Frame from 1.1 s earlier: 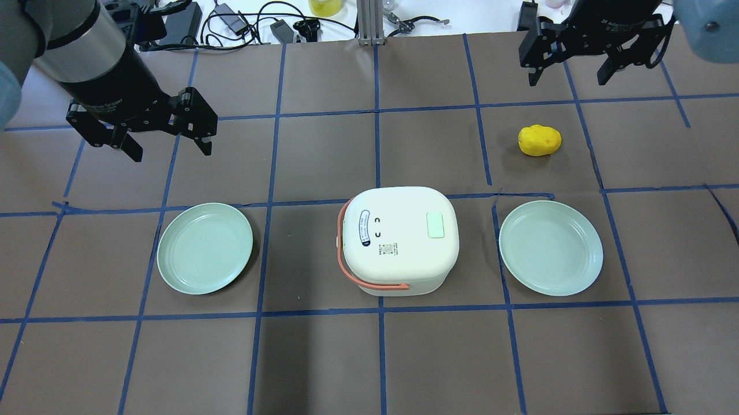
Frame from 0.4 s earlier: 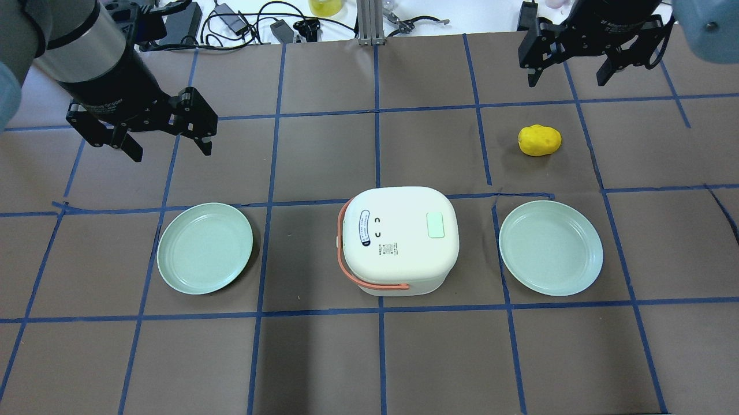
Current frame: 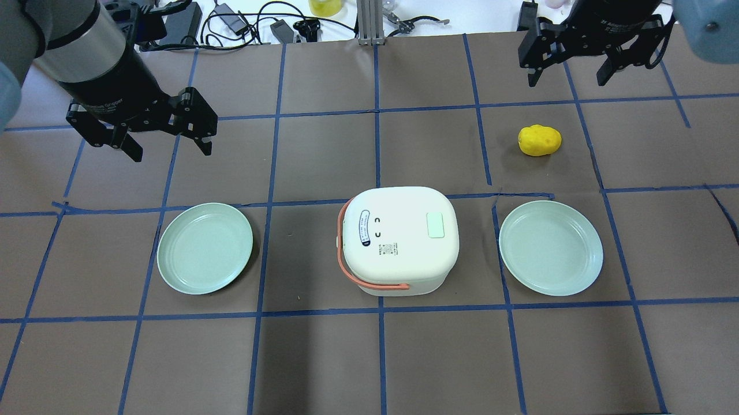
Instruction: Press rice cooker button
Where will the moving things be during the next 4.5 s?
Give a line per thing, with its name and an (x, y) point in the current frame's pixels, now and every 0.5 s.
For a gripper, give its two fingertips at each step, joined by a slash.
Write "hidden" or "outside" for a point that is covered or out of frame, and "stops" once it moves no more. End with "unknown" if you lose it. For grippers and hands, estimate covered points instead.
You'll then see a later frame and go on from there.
white rice cooker lid: (401, 235) (401, 235) (401, 235) (401, 235) (401, 234) (402, 233) (394, 221) (360, 213) (348, 211) (348, 211)
robot's right gripper: (535, 81)/(599, 80) (519, 99)/(575, 99) (483, 165)/(493, 165) (452, 207)/(452, 207) (445, 217)/(445, 217) (443, 211)/(444, 211) (450, 168)/(478, 167) (487, 110)/(548, 109) (517, 83)/(579, 83) (518, 80)/(581, 80)

